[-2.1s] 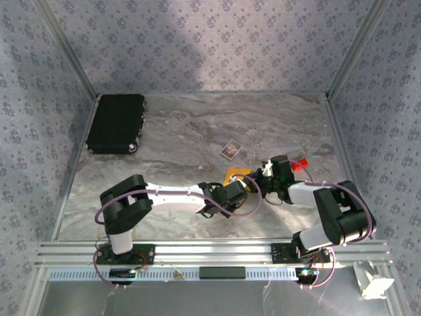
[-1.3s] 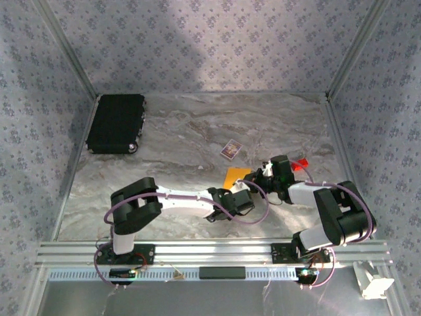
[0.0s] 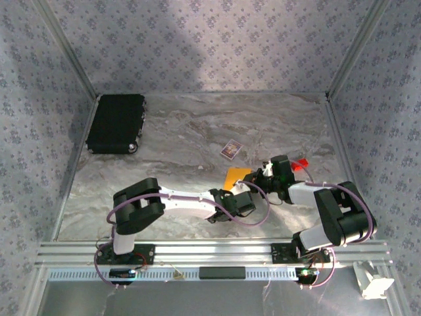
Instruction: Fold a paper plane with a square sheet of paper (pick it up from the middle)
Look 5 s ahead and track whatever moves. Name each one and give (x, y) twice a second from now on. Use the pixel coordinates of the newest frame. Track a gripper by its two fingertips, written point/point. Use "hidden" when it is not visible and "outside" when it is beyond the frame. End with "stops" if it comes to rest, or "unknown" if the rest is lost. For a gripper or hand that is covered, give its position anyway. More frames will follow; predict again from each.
robot's right gripper: (241, 182)/(241, 182) (246, 176)/(248, 181) (253, 176)/(257, 181) (250, 179)/(253, 182) (244, 182)/(248, 183) (235, 181)/(238, 182) (233, 181)/(235, 182) stops

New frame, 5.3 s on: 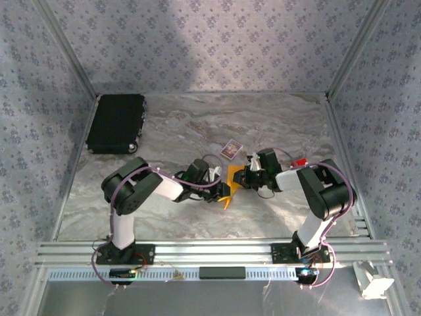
robot's left gripper: (230, 196)/(232, 195) (229, 198)/(229, 198) (226, 202)/(227, 201) (226, 203)/(226, 203) (224, 205)/(225, 205) (223, 207)/(224, 207) (223, 201)/(223, 201) (238, 192)/(238, 192) (235, 198)/(235, 198) (230, 202)/(230, 202) (221, 210)/(221, 210)

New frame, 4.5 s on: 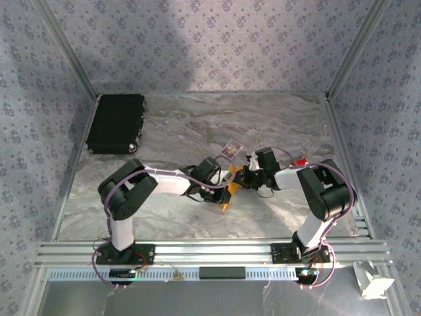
robot's left gripper: (230, 202)/(230, 202) (221, 211)/(221, 211) (230, 196)/(230, 196) (230, 190)/(230, 190) (228, 194)/(228, 194) (228, 195)/(228, 195) (228, 195)/(228, 195) (228, 199)/(228, 199) stops
robot's right gripper: (232, 181)/(233, 181) (232, 181)/(233, 181) (232, 181)/(233, 181) (232, 180)/(233, 181) (237, 174)/(239, 175) (231, 184)/(233, 184) (236, 177)/(238, 177) (237, 180)/(239, 181) (236, 184)/(237, 185) (245, 174)/(246, 175) (250, 166)/(251, 167)

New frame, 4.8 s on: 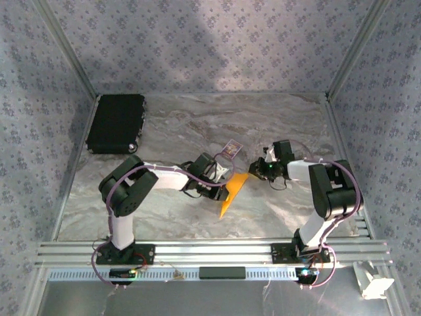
robot's left gripper: (228, 200)/(228, 200) (228, 200)/(228, 200) (224, 205)/(224, 205) (226, 208)/(226, 208) (223, 214)/(223, 214) stops
robot's right gripper: (248, 171)/(250, 172) (238, 174)/(239, 175) (236, 185)/(236, 185) (235, 185)/(235, 185) (234, 183)/(235, 183) (225, 201)/(226, 202) (226, 202)/(226, 202) (233, 192)/(234, 192) (242, 181)/(242, 181) (228, 195)/(228, 195) (235, 195)/(235, 195)

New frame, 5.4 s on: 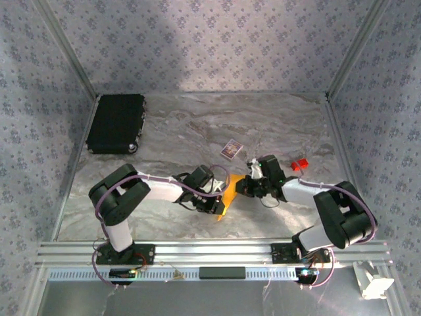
robot's left gripper: (224, 213)/(224, 213) (223, 212)/(223, 212) (235, 195)/(235, 195) (232, 203)/(232, 203) (226, 208)/(226, 208) (219, 213)/(219, 213) (213, 195)/(214, 195) (214, 196)/(217, 195) (218, 197)/(221, 197) (218, 199)/(221, 198) (221, 202)/(224, 202)
robot's right gripper: (234, 189)/(235, 189) (236, 189)/(236, 189) (236, 189)/(236, 189) (236, 189)/(236, 189) (236, 189)/(236, 189) (236, 189)/(236, 189) (236, 178)/(240, 179) (242, 188)/(247, 190) (241, 193)/(245, 195) (235, 199)/(239, 201) (233, 199)/(236, 200)

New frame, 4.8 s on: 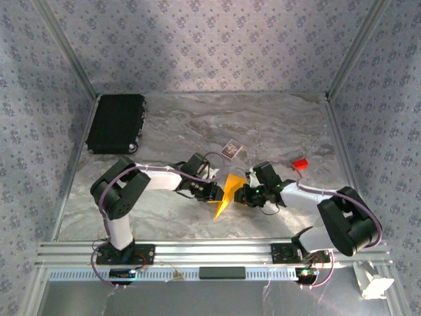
orange folded paper: (228, 193) (227, 187) (225, 180) (221, 177) (212, 178) (203, 180) stops
robot's left gripper: (220, 201)/(224, 200) (223, 203)/(225, 203) (223, 200)/(223, 200) (207, 183)/(207, 183) (198, 188)/(198, 188) (198, 191)/(198, 191) (197, 191)/(198, 191) (196, 191)/(198, 191) (196, 192)/(199, 192) stops
robot's right gripper: (234, 200)/(237, 201) (233, 200)/(236, 202) (237, 196)/(240, 197) (244, 194)/(247, 195) stops

